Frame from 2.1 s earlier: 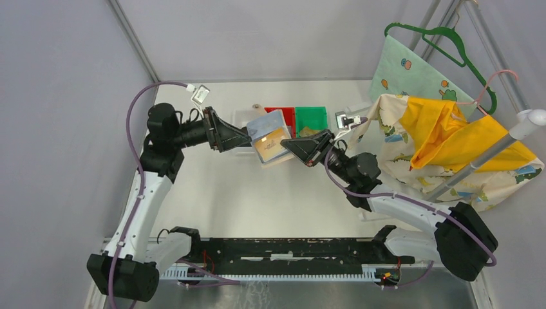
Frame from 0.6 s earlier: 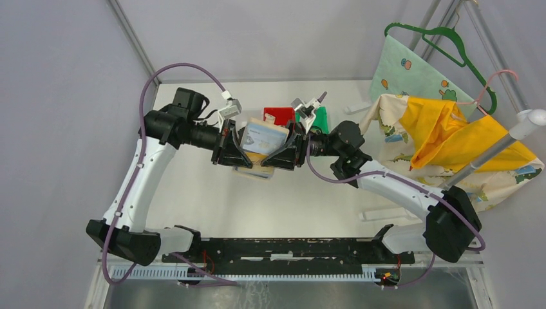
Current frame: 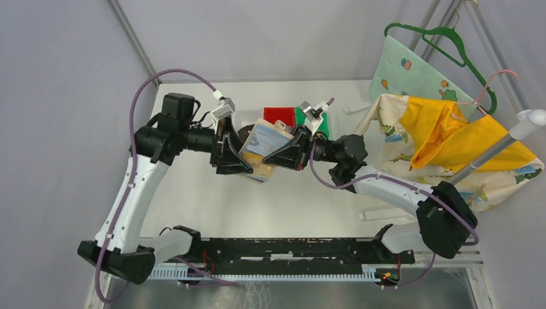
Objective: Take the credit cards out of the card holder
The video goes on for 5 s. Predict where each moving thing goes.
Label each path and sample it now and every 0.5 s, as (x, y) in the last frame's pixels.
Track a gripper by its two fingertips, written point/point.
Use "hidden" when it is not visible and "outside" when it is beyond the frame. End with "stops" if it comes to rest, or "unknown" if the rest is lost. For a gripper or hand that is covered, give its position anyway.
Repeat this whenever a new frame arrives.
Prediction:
tan card holder with clear sleeves: (264, 150) (265, 146) (267, 141) (268, 138) (268, 136) (265, 139) (259, 148) (258, 160) (257, 165) (255, 167) (254, 169)
gold credit card: (258, 162) (255, 154) (255, 148) (257, 144) (256, 142) (253, 142) (250, 149) (249, 160) (248, 164) stops
robot's left gripper: (253, 155)/(254, 169) (257, 141)/(258, 150) (253, 143)/(255, 150) (253, 144)/(254, 147) (253, 141)/(255, 142) (255, 141)/(255, 141) (243, 145)/(244, 145) (247, 160)/(247, 160) (247, 165)/(247, 165) stops
robot's right gripper: (263, 158)/(263, 157) (262, 151)/(262, 150) (263, 148)/(263, 147) (268, 142)/(268, 142) (265, 139)/(265, 139) (287, 145)/(287, 136) (299, 164)/(308, 154) (263, 182)/(263, 171) (260, 184)/(259, 175) (253, 181)/(253, 178) (254, 179)/(254, 179)

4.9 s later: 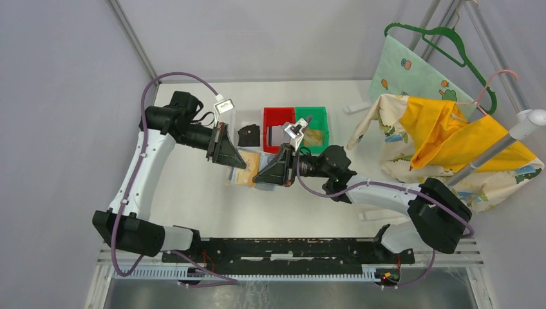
tan card holder with clear sleeves: (254, 169) (253, 168) (252, 167) (251, 166) (250, 166) (250, 165) (250, 164) (249, 163) (243, 162) (242, 171) (244, 184)
gold credit card: (247, 167) (247, 166) (247, 165) (247, 165) (251, 166) (254, 167) (256, 167) (263, 162) (292, 140) (310, 129) (310, 133)
robot's left gripper: (247, 165)/(247, 166) (249, 166)/(249, 166) (247, 163)/(248, 164) (249, 167)/(249, 168) (249, 167)/(248, 168) (247, 165)/(247, 166) (247, 164)/(247, 165) (246, 161)/(246, 162) (237, 154)/(238, 155) (241, 170)/(243, 171) (243, 182)/(244, 184)
robot's right gripper: (253, 179)/(253, 179) (259, 179)/(259, 179) (250, 176)/(250, 176) (250, 175)/(250, 175) (255, 178)/(255, 178) (257, 178)/(257, 178) (258, 178)/(257, 176) (265, 174)/(265, 174) (301, 137)/(301, 137) (314, 134)/(314, 134) (310, 140)/(311, 140)

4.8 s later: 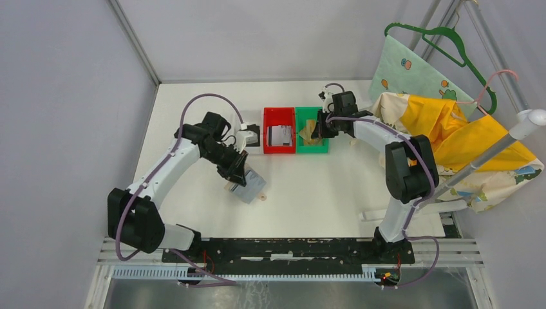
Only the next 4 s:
robot's left gripper: (244, 183)/(246, 184) (238, 181)/(239, 183) (248, 180)/(252, 189) (243, 171)/(253, 188) (180, 138)/(200, 142) (187, 153)/(205, 153) (193, 146)/(213, 147) stops
robot's right gripper: (313, 136)/(313, 136) (307, 137)/(315, 137) (307, 124)/(326, 121) (311, 149)/(331, 143) (349, 166)/(374, 165) (372, 161)/(397, 165) (376, 143)/(403, 150) (376, 148)/(402, 152) (374, 149)/(400, 152)

